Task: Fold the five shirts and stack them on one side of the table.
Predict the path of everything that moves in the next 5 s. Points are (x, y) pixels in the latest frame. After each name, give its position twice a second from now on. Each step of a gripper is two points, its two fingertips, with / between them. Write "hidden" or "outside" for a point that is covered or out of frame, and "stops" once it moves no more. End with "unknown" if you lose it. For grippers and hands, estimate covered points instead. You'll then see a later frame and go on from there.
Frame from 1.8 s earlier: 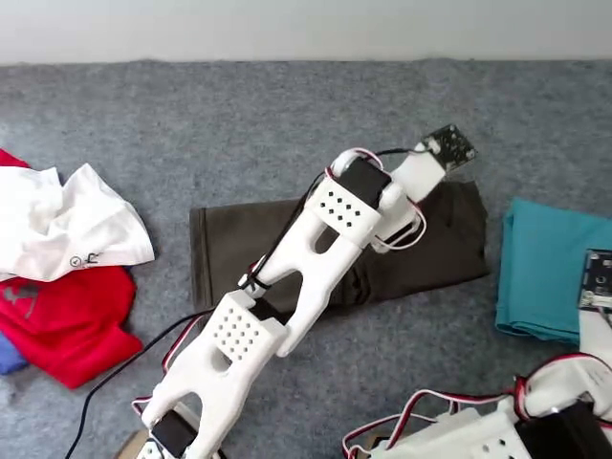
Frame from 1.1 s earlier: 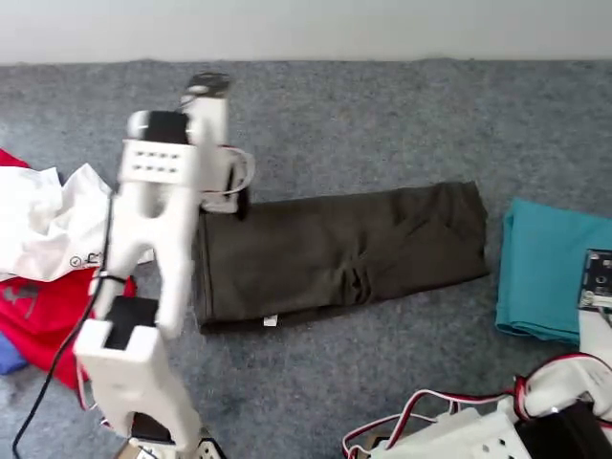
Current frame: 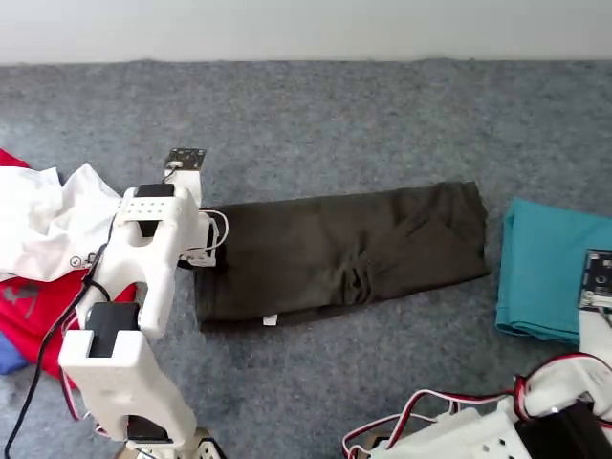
dark brown shirt: (338, 253) (334, 251) (314, 247) (336, 244) (367, 240) (380, 239) stops
left gripper: (190, 268)/(220, 270) (192, 263)/(202, 264) (182, 248)/(190, 249) (249, 221)/(257, 223) (342, 219)/(349, 224) (369, 216)/(376, 221) (354, 210)/(360, 215) (338, 205)/(345, 210) (361, 235)/(368, 241) (389, 244)/(396, 250) (403, 245)/(410, 252)

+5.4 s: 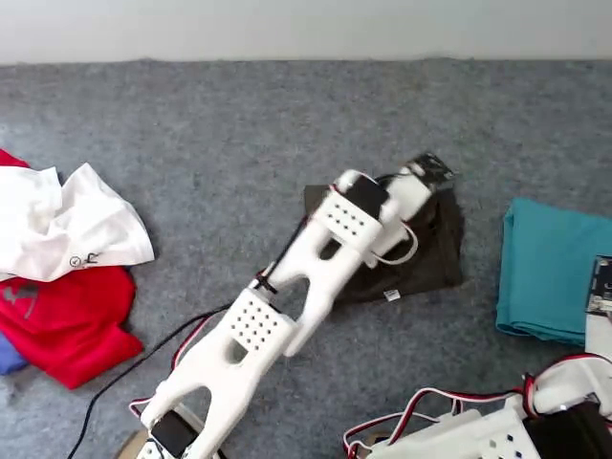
left gripper: (376, 248)/(382, 254) (428, 282)/(434, 290) (404, 254)/(410, 261) (417, 273)/(423, 281) (356, 239)/(363, 245) (196, 186)/(206, 187) (102, 196)/(112, 195) (41, 218)/(49, 214) (43, 220)/(52, 216) stops
right gripper: (575, 395)/(584, 397) (575, 395)/(584, 397) (575, 395)/(584, 397) (575, 395)/(584, 397) (549, 370)/(563, 370) (485, 307)/(510, 304) (448, 261)/(475, 255) (425, 228)/(452, 220) (439, 229)/(461, 223) (449, 231)/(466, 225) (443, 231)/(457, 227)

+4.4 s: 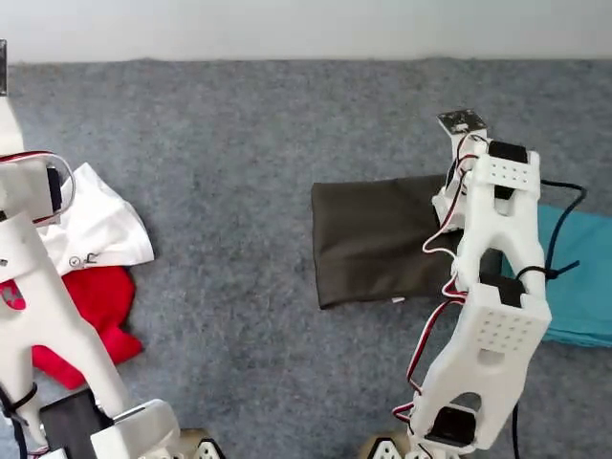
dark brown shirt: (393, 239) (390, 240) (388, 240) (385, 241) (402, 225) (416, 212) (416, 212) (416, 212) (417, 207) (443, 207) (517, 217)
right gripper: (450, 230)/(468, 225) (444, 231)/(459, 226) (438, 231)/(450, 228) (431, 231)/(441, 229) (440, 208)/(449, 203) (437, 184)/(456, 169) (424, 182)/(464, 180) (408, 194)/(448, 203) (421, 202)/(440, 207) (454, 199)/(464, 200) (532, 205)/(541, 205)

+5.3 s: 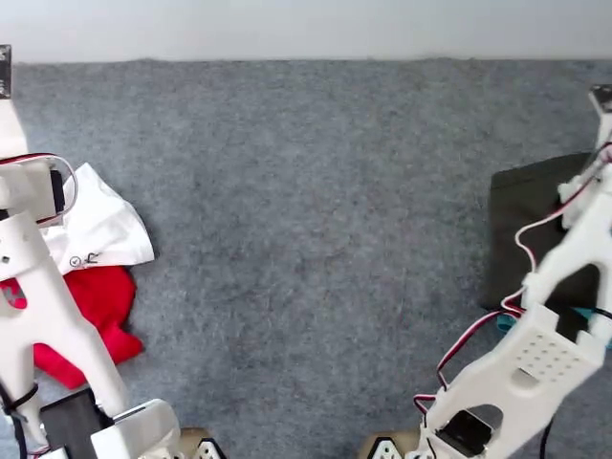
dark brown shirt: (560, 232) (580, 261) (579, 267) stops
left gripper: (48, 222)/(56, 218) (48, 222)/(56, 218) (48, 222)/(56, 218) (48, 222)/(56, 218) (51, 222)/(62, 219) (68, 220)/(93, 224) (88, 219)/(123, 229) (100, 200)/(116, 205) (127, 166)/(147, 171) (119, 191)/(152, 202) (110, 198)/(147, 211)
right gripper: (583, 221)/(593, 221) outside outside outside outside outside (527, 325)/(560, 321) (519, 353)/(549, 349) (518, 359)/(548, 356) stops

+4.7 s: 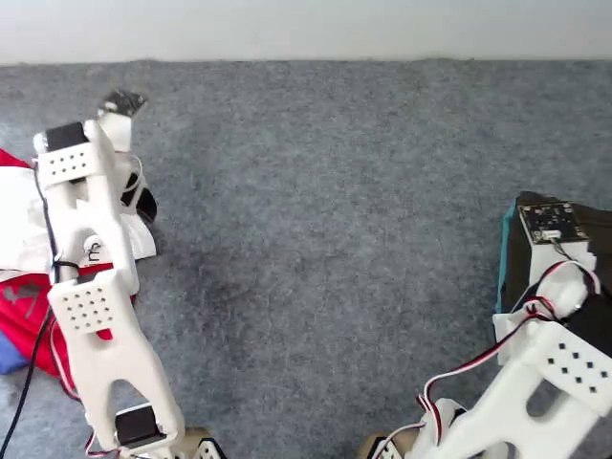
white shirt with black print: (61, 220) (62, 220) (62, 219) (62, 219) (62, 218) (72, 190) (238, 171) (326, 203) (328, 239) (329, 275) (330, 285)
left gripper: (112, 208)/(150, 221) (109, 192)/(145, 204) (106, 176)/(139, 187) (104, 172)/(132, 181) (107, 217)/(118, 221) (130, 164)/(139, 168) (288, 152)/(297, 158) (375, 213)/(382, 222) (321, 248)/(329, 256) (194, 227)/(204, 231) (112, 223)/(124, 224)
right gripper: (518, 360)/(548, 356) (517, 361)/(546, 357) (515, 362)/(545, 358) (513, 363)/(542, 359) (509, 366)/(538, 362) (508, 366)/(537, 362) (508, 366)/(537, 362) (508, 366)/(537, 362) (492, 362)/(521, 356) (452, 350)/(481, 340) (418, 340)/(447, 326)

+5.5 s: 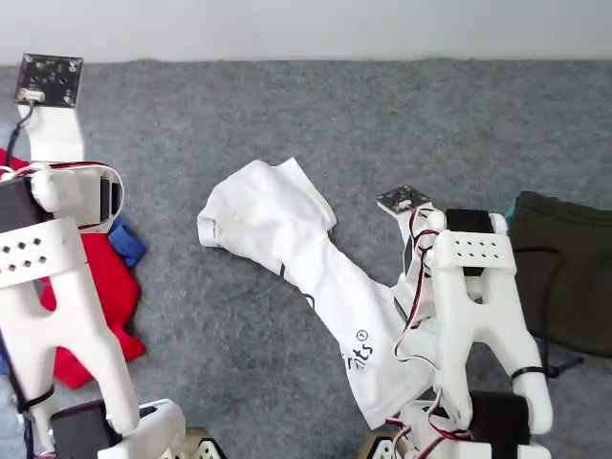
white shirt with black print: (330, 285) (330, 285) (330, 285) (330, 285) (332, 284) (331, 285) (329, 292) (327, 299) stops
left gripper: (95, 230)/(105, 230) (96, 232)/(106, 232) (98, 236)/(109, 236) (106, 231)/(116, 231) (152, 203)/(165, 206) (218, 182)/(239, 191) (215, 210)/(236, 221) (212, 239)/(233, 252) (209, 242)/(232, 256) (205, 207)/(234, 220) (191, 208)/(219, 219)
right gripper: (412, 327)/(442, 313) (421, 339)/(447, 325) (421, 346)/(442, 335) (431, 339)/(442, 332) (440, 343)/(448, 336) stops

